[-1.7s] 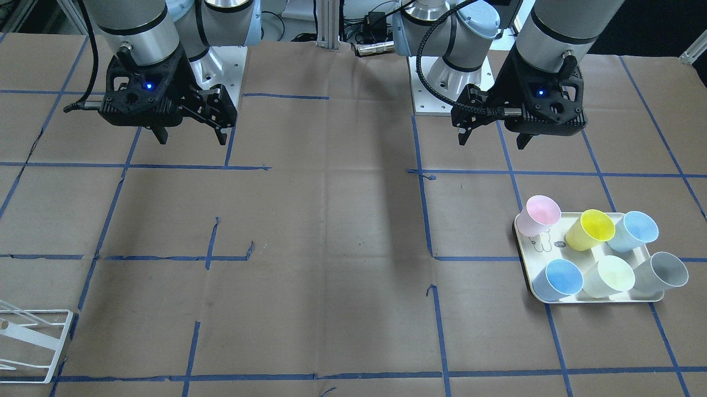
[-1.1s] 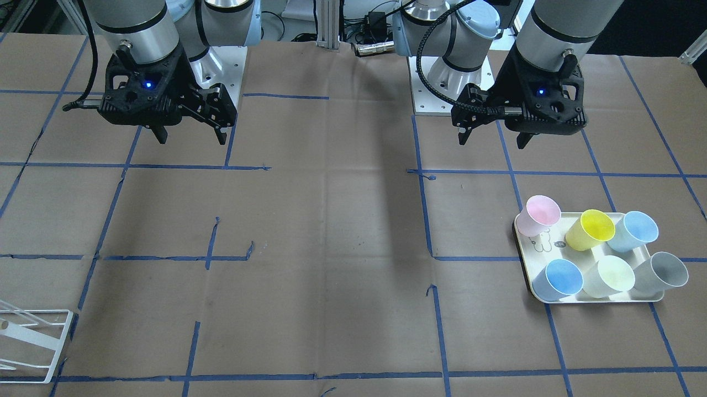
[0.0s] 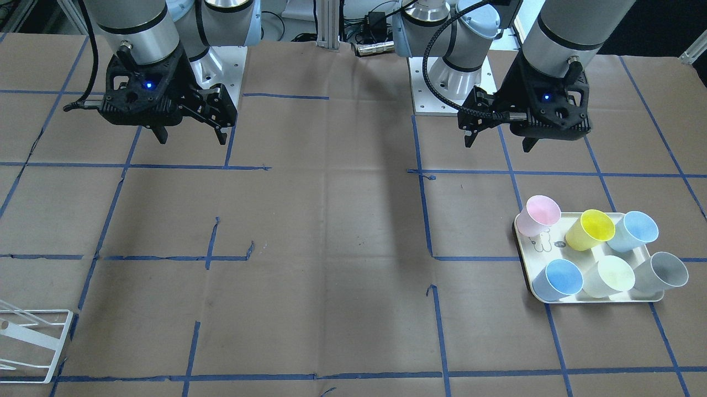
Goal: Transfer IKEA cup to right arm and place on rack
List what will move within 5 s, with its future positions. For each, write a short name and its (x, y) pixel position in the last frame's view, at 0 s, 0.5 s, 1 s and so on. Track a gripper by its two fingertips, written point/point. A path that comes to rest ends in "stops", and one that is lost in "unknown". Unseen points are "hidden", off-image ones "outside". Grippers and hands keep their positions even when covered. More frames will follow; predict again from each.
robot's left gripper: (523, 150)/(471, 146) (555, 182)/(503, 180) (592, 227)/(542, 225) (614, 242)/(564, 241) (593, 252)/(547, 251) (575, 270)/(532, 268) (563, 278)/(523, 277) (559, 280)/(519, 279) (565, 278)/(526, 278) (564, 278)/(529, 279) (553, 280)/(539, 280)

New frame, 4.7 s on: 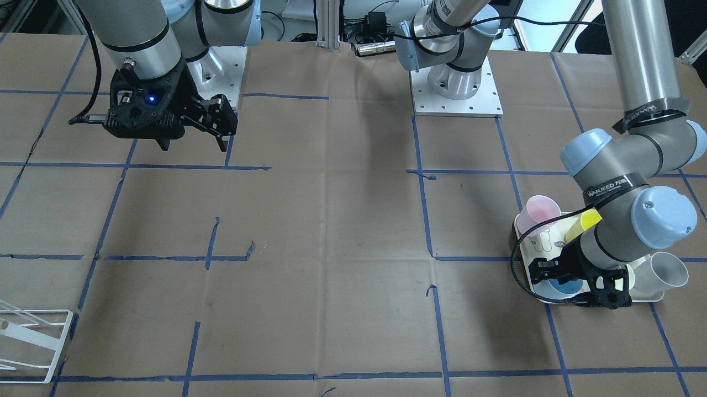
light blue plastic cup: (557, 280) (564, 278) (571, 276) (573, 268) (567, 254) (554, 244) (506, 264) (458, 283) (423, 282) (397, 265) (371, 248)
robot's left gripper: (559, 279)/(533, 279) (549, 281)/(547, 281) (556, 280)/(555, 280) (561, 276)/(560, 276) (567, 250)/(565, 250) (535, 232)/(534, 231) (493, 247)/(492, 247) (447, 271)/(446, 270) (406, 278)/(405, 277) (382, 266)/(380, 265) (361, 236)/(360, 234)
robot's right gripper: (223, 148)/(170, 147) (223, 147)/(170, 147) (223, 147)/(169, 147) (222, 148)/(169, 147) (221, 154)/(167, 153) (217, 203)/(163, 200) (247, 227)/(206, 225) (298, 204)/(270, 206) (326, 177)/(303, 184) (315, 182)/(294, 187) (269, 197)/(257, 201)

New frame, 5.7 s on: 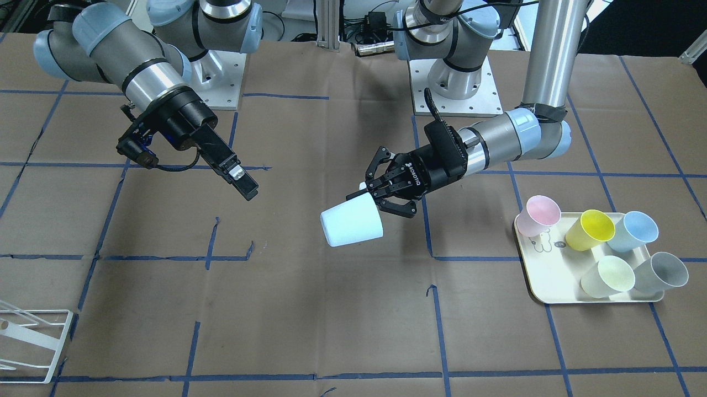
light blue plastic cup: (351, 222) (331, 215) (315, 210) stops
robot's left gripper: (347, 203)/(347, 202) (325, 193)/(324, 192) (310, 191)/(310, 189) stops
robot's right gripper: (253, 193)/(255, 197) (266, 190)/(266, 198) (270, 201)/(271, 206) (268, 206)/(272, 206) (268, 202)/(276, 203) (282, 206)/(288, 206) (286, 209)/(291, 210) (294, 215)/(297, 216) (300, 215)/(302, 217) (310, 219)/(309, 219) (311, 220)/(311, 220)

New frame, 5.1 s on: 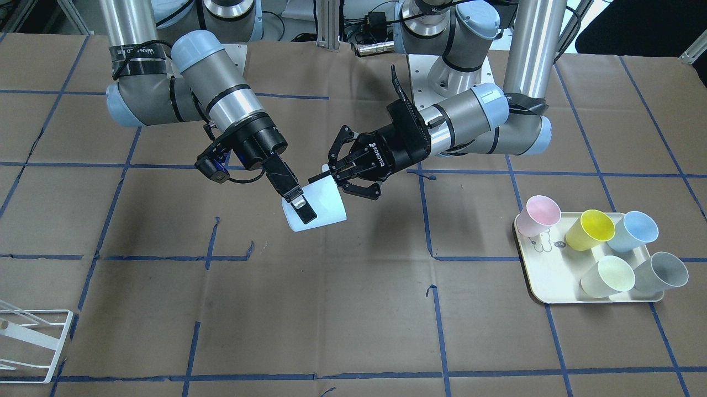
light blue plastic cup: (315, 205) (315, 205) (315, 205) (299, 212) (277, 221) (248, 233) (179, 258) (140, 272) hidden hidden hidden
robot's left gripper: (309, 186)/(309, 185) (309, 187)/(309, 185) (309, 187)/(308, 185) (325, 206)/(306, 169) (361, 209)/(332, 159) (420, 235)/(386, 189) (460, 248)/(418, 217) (486, 249)/(441, 236) (494, 221)/(446, 218) (506, 189)/(458, 191) (514, 165)/(466, 170)
robot's right gripper: (311, 220)/(311, 220) (312, 223)/(313, 223) (313, 224)/(314, 224) (313, 225)/(314, 225) (305, 229)/(305, 230) (250, 250)/(241, 256) (201, 271)/(179, 279) (112, 294)/(77, 301) (31, 323)/outside outside outside

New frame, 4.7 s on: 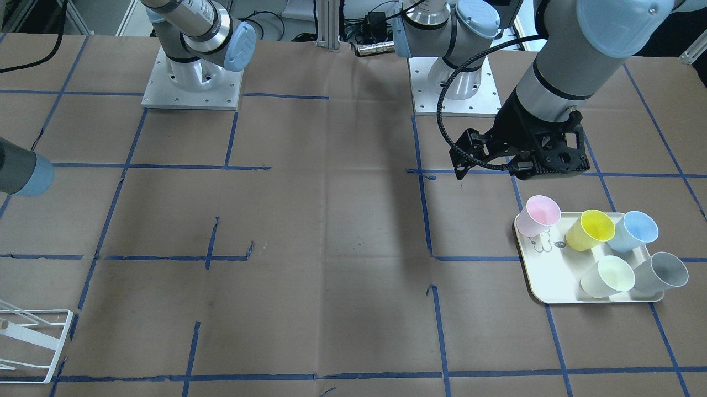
robot's left gripper: (508, 174)/(460, 178) (515, 164)/(467, 169) (516, 167)/(467, 171) (516, 166)/(466, 168) (515, 166)/(465, 167) (515, 166)/(465, 167) (515, 167)/(465, 168) (515, 167)/(466, 167) (534, 171)/(488, 170) (566, 169)/(523, 166) (587, 174)/(544, 172)

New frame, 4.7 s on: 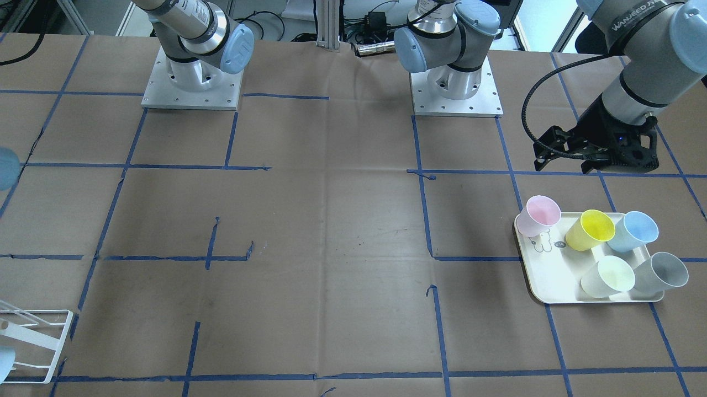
pink plastic cup: (538, 215) (538, 215) (538, 215) (538, 215) (538, 215) (542, 216) (546, 217) (553, 218) (578, 219) (586, 235) (568, 270)
robot's left gripper: (579, 171)/(537, 168) (585, 179)/(544, 178) (568, 197)/(530, 198) (550, 209)/(514, 211) (543, 215)/(509, 216) (543, 217)/(512, 218) (534, 218)/(525, 219) (535, 219)/(534, 219) (556, 217)/(555, 217) (585, 222)/(584, 222) (559, 259)/(558, 259)
robot's right gripper: outside outside outside (76, 324)/(24, 346) (141, 290)/(118, 317) (227, 271)/(215, 283) (259, 265)/(250, 270) (276, 275)/(269, 281) (296, 280)/(294, 285) stops

